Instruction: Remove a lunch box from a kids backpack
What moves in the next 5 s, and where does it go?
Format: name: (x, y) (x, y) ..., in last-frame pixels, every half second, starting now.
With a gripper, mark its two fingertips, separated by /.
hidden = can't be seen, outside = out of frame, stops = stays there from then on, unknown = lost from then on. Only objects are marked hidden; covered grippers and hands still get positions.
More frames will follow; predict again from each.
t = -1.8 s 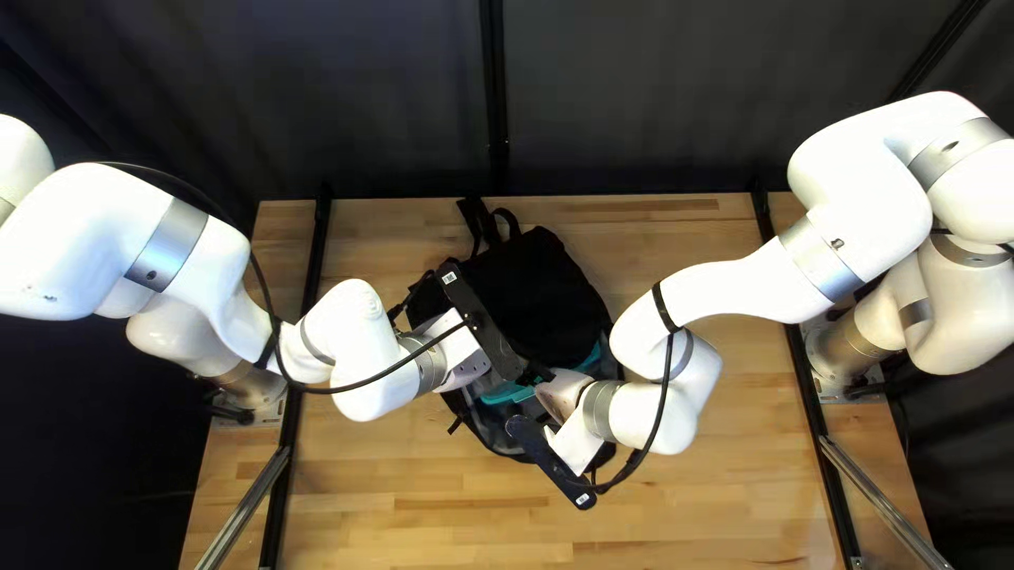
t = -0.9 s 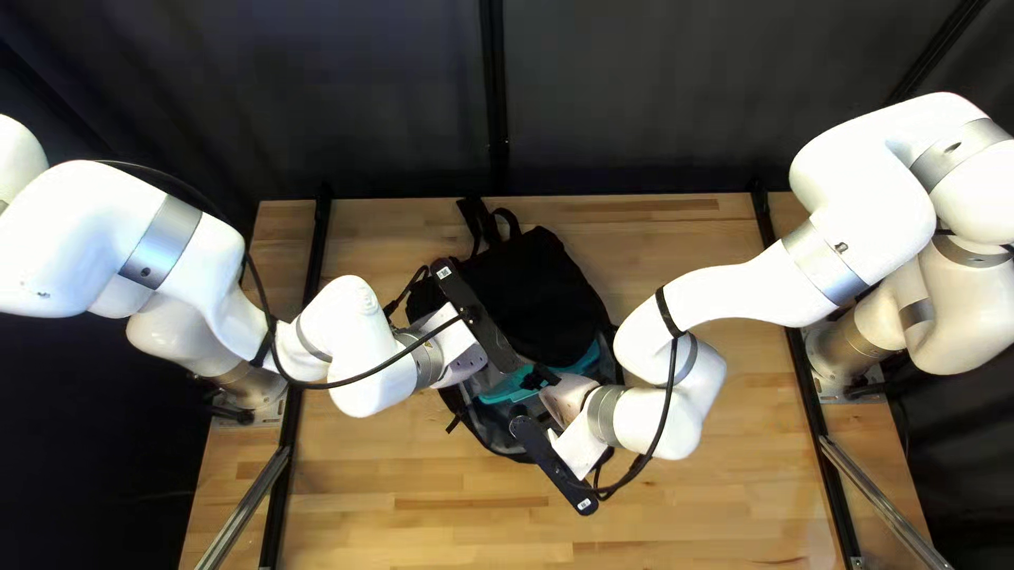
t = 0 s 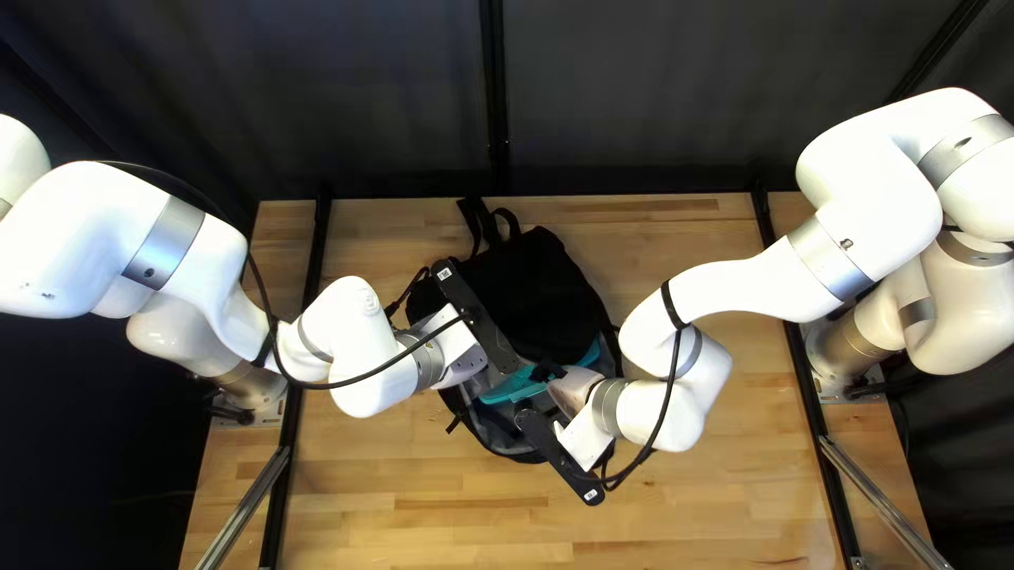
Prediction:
teal lunch box: (534, 356) (534, 356) (534, 356) (534, 359) (535, 364) (542, 371) (551, 370) (553, 365) (556, 365) (567, 370) (596, 371)
robot's right gripper: (567, 414)/(534, 376) (574, 408)/(541, 371) (566, 399)/(545, 377) (549, 384)/(549, 384) (557, 385)/(557, 385) (564, 385)/(564, 385) (586, 387)/(586, 387) (566, 370)/(566, 370) (570, 364)/(570, 364) (588, 368)/(588, 368) (619, 373)/(619, 373)

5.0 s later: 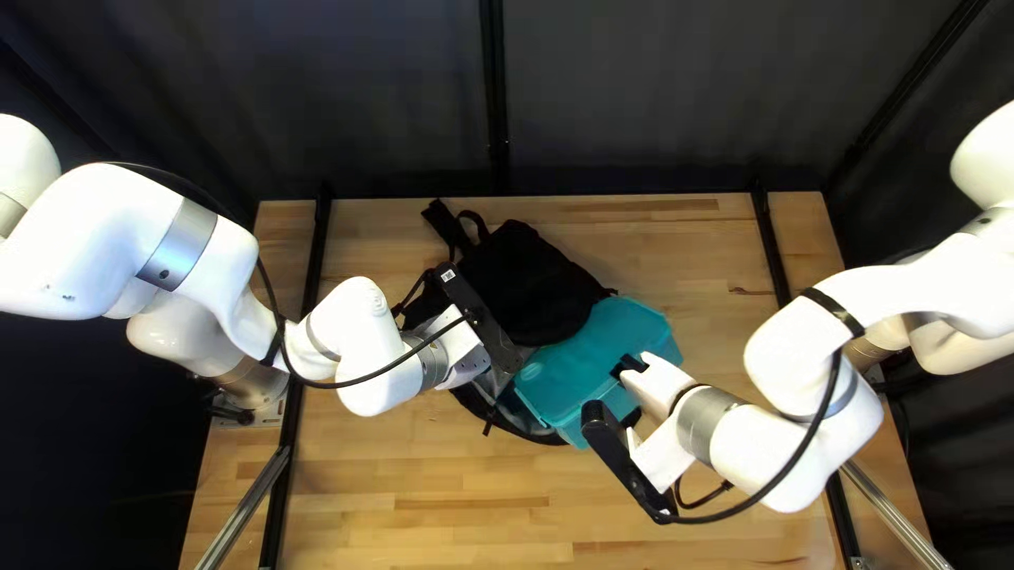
teal lunch box: (599, 370) (625, 354) (644, 309) (663, 264) (668, 244) (666, 270) (664, 309) stops
robot's left gripper: (484, 334)/(484, 334) (479, 336)/(479, 336) (469, 339)/(469, 339) (463, 343)/(463, 343) stops
robot's right gripper: (620, 372)/(620, 372) (646, 349)/(646, 349) (670, 296)/(670, 296) (683, 246)/(683, 246) (681, 220)/(681, 220) (682, 257)/(682, 257) (685, 319)/(685, 319) (701, 343)/(701, 343) (696, 343)/(696, 343) (693, 344)/(693, 344) (711, 370)/(690, 325)

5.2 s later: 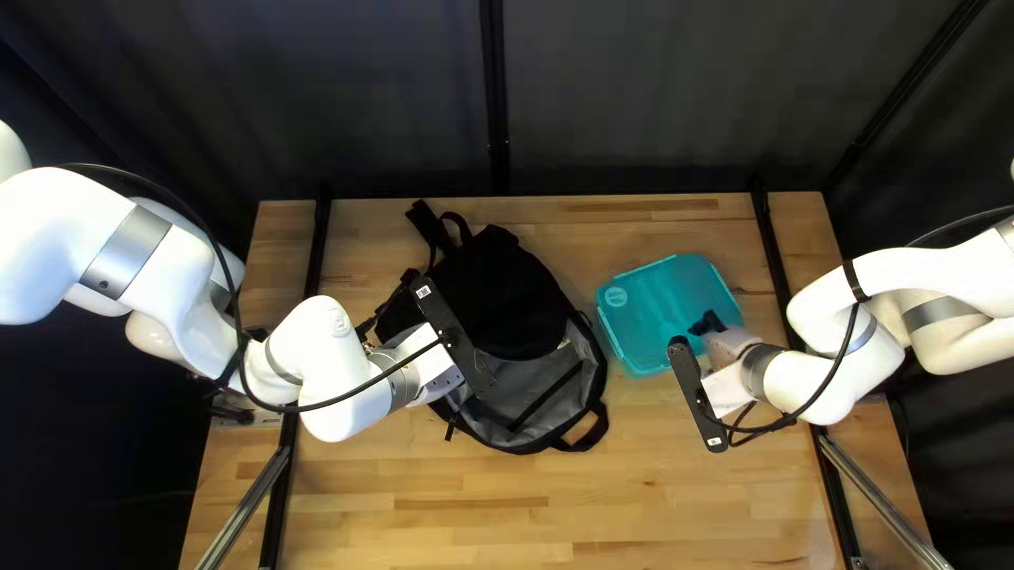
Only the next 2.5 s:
robot's left gripper: (460, 344)/(460, 344) (463, 343)/(463, 343) (470, 347)/(470, 347) (463, 327)/(488, 380) (464, 330)/(487, 389) (458, 333)/(479, 397)
robot's right gripper: (711, 370)/(692, 324) (712, 346)/(690, 298) (697, 283)/(675, 233) (695, 274)/(673, 225) (698, 271)/(675, 222) (709, 258)/(687, 208)

